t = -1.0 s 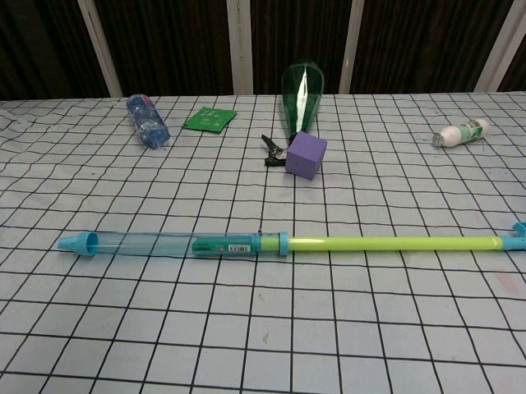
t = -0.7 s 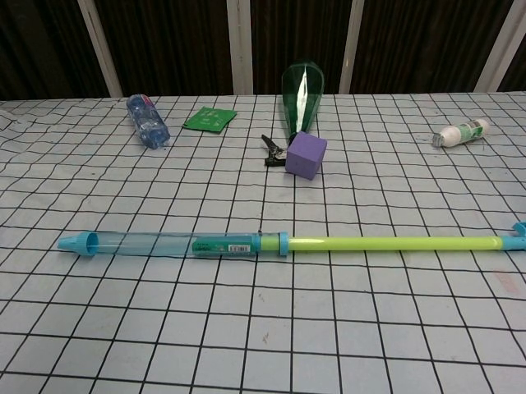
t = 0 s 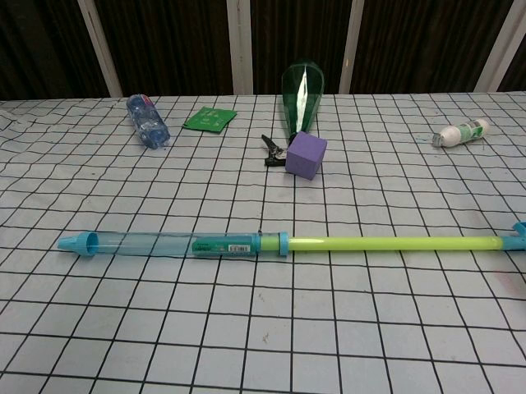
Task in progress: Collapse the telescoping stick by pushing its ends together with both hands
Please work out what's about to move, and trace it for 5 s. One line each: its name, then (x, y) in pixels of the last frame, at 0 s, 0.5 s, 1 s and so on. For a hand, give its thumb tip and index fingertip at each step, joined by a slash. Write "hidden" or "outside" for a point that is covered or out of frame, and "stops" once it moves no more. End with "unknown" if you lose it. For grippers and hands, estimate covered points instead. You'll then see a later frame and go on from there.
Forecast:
blue and green telescoping stick: (301, 244) (301, 244) (301, 244) (301, 244) (301, 243) (301, 241) (305, 238) (307, 236) (306, 236) (307, 236) (307, 226)
left robot hand: outside outside outside outside outside outside outside (85, 245)/(90, 217) (102, 254)/(104, 231) (105, 250)/(105, 231) (109, 238)/(109, 219)
right robot hand: outside (496, 245)/(477, 205) (480, 256)/(468, 226) (481, 251)/(475, 230) (485, 250)/(482, 233) (487, 245)/(483, 229) (493, 240)/(489, 224) (496, 237)/(492, 222) (493, 238)/(490, 222) (494, 241)/(491, 226) (491, 233)/(487, 217)

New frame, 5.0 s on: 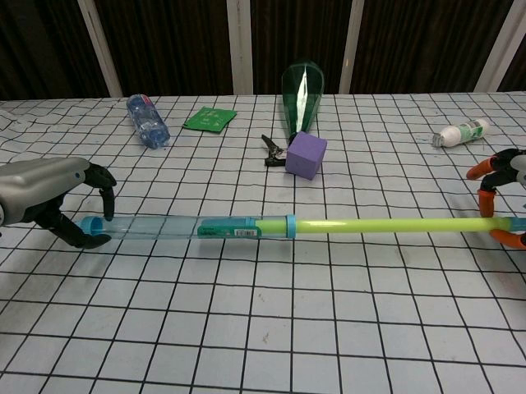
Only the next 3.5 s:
blue and green telescoping stick: (307, 226) (307, 215) (301, 210) (290, 210) (283, 212) (283, 217) (271, 238) (265, 248)
left robot hand: (109, 238)/(109, 219) (119, 227)/(118, 209) (118, 215)/(118, 197) (119, 209)/(119, 191) (129, 213)/(129, 194) (137, 216)/(137, 198) (133, 224)/(143, 175) (99, 226)/(119, 146)
right robot hand: (491, 233)/(487, 217) (473, 223)/(471, 206) (447, 224)/(445, 205) (403, 229)/(401, 209) (379, 229)/(378, 209) (371, 233)/(370, 213) (383, 237)/(362, 177) (439, 233)/(404, 149)

